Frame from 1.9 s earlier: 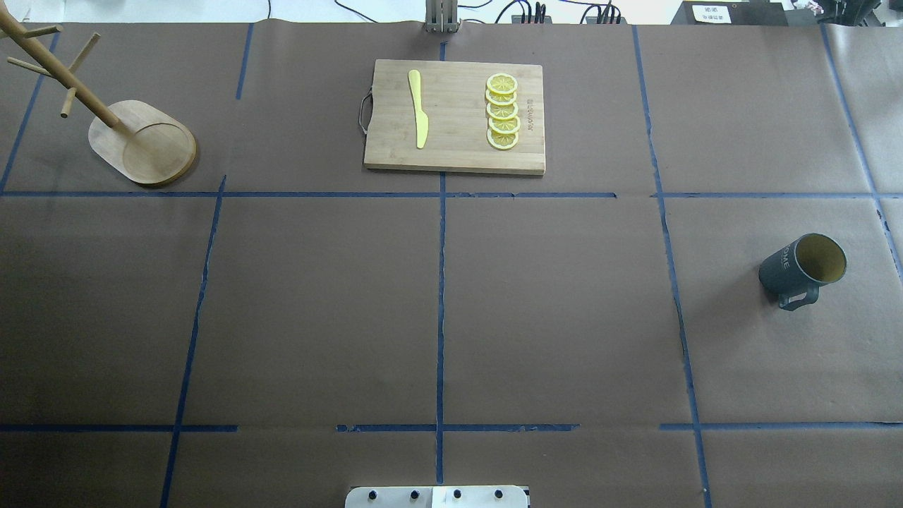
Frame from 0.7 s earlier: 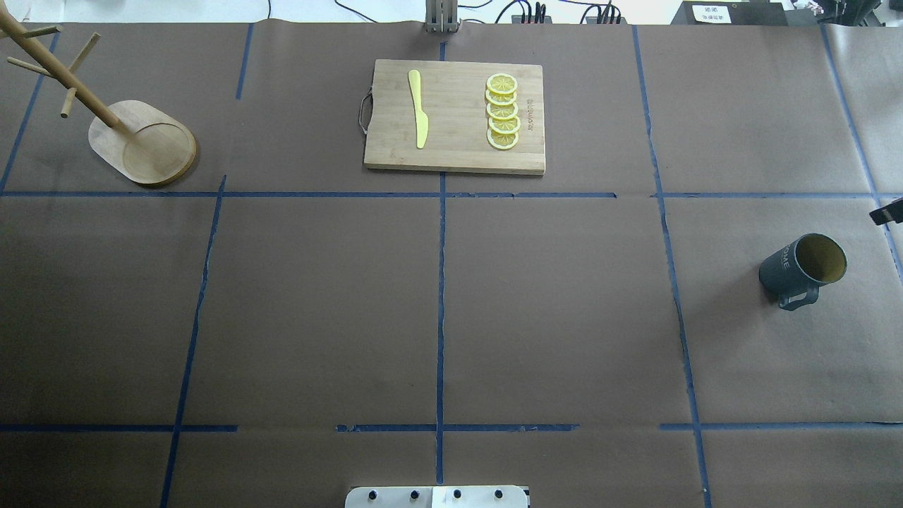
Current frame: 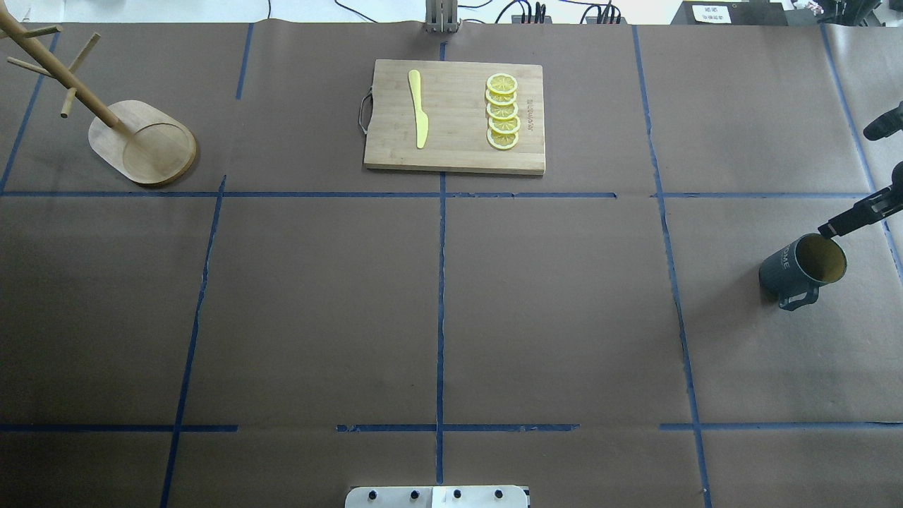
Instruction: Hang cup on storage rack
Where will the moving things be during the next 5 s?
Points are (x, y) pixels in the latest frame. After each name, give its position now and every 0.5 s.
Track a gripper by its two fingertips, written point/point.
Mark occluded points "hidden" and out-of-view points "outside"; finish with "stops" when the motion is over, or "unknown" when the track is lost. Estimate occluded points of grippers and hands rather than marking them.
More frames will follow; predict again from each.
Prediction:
dark teal cup: (801, 270) (801, 270) (801, 269) (797, 267) (719, 225) (619, 217) (505, 241) (452, 264) (445, 278) stops
robot's right gripper: (810, 245)/(849, 226) (800, 268)/(838, 249) (799, 271)/(820, 260) (802, 262)/(804, 261) (745, 223)/(748, 222) (619, 215)/(621, 215) (509, 241)/(512, 241) (468, 278)/(470, 279) (465, 287)/(467, 287) (458, 286)/(467, 289) (443, 255)/(484, 268)

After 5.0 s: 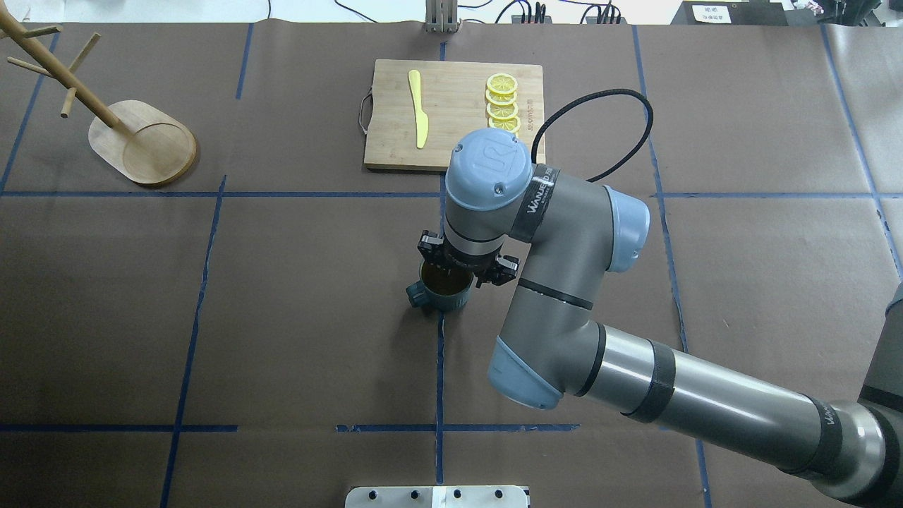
robot's left gripper: outside outside outside outside outside outside (69, 167)/(102, 199) (221, 208)/(251, 245) (347, 263)/(375, 306) (387, 282)/(414, 324) (404, 280)/(431, 321)
robot's right gripper: (443, 254)/(485, 268) (503, 178)/(562, 193) (664, 130)/(722, 129) (831, 155)/(884, 143) outside outside outside stops

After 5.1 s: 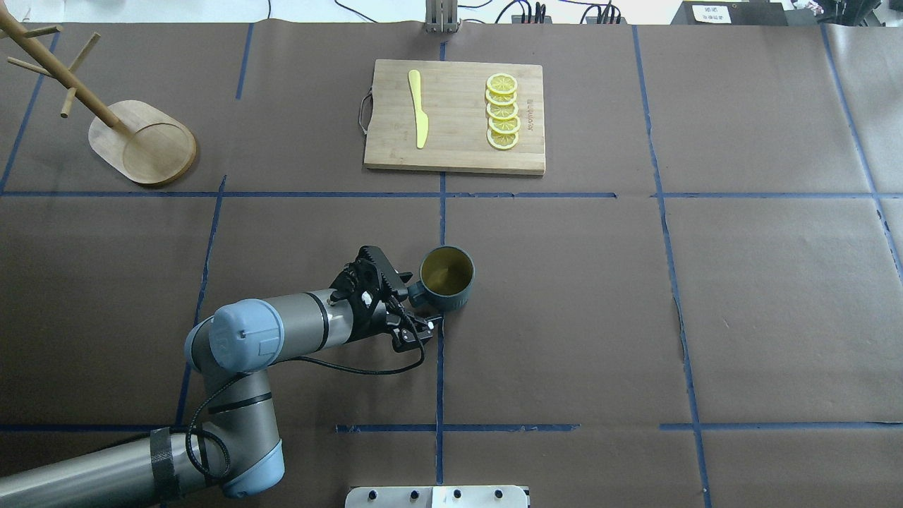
dark teal cup: (444, 279) (449, 278) (456, 273) (448, 249) (426, 207) (405, 165) (305, 69) (240, 46) (158, 34) (113, 35) (98, 36)
robot's left gripper: (407, 280)/(434, 321) (419, 285)/(437, 311) (429, 293)/(435, 302) (437, 289)/(445, 297) (424, 258)/(433, 259) (388, 178)/(394, 170) (309, 85)/(309, 70) (226, 40)/(222, 23) (141, 34)/(135, 18) (108, 47)/(102, 32) (83, 47)/(76, 31)

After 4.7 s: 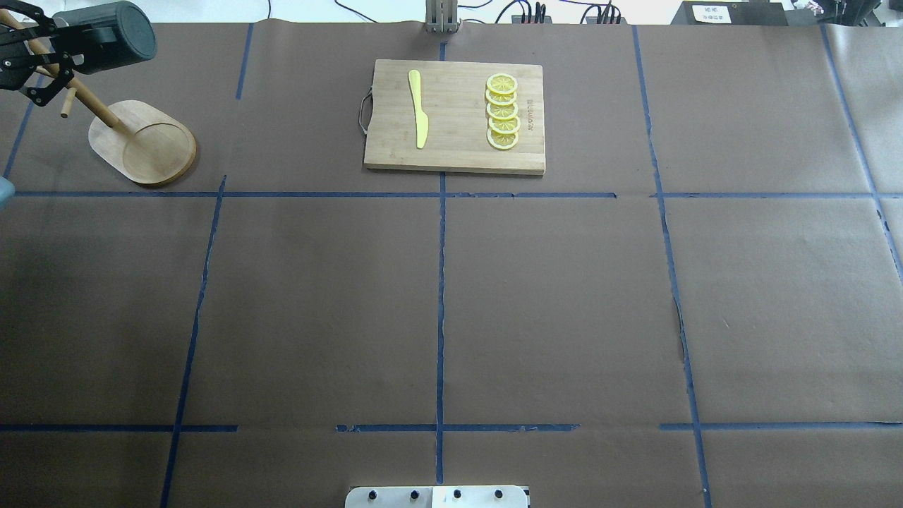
dark teal cup: (109, 37) (88, 36) (67, 39) (62, 48) (60, 52) (61, 49) stops
robot's left gripper: (97, 47)/(89, 31) (76, 47)/(68, 31) (64, 48)/(56, 33) (58, 58)/(51, 44) (57, 63)/(50, 49) (58, 79)/(40, 43) (57, 92)/(24, 29) (27, 93)/outside (11, 117)/(5, 65) outside outside

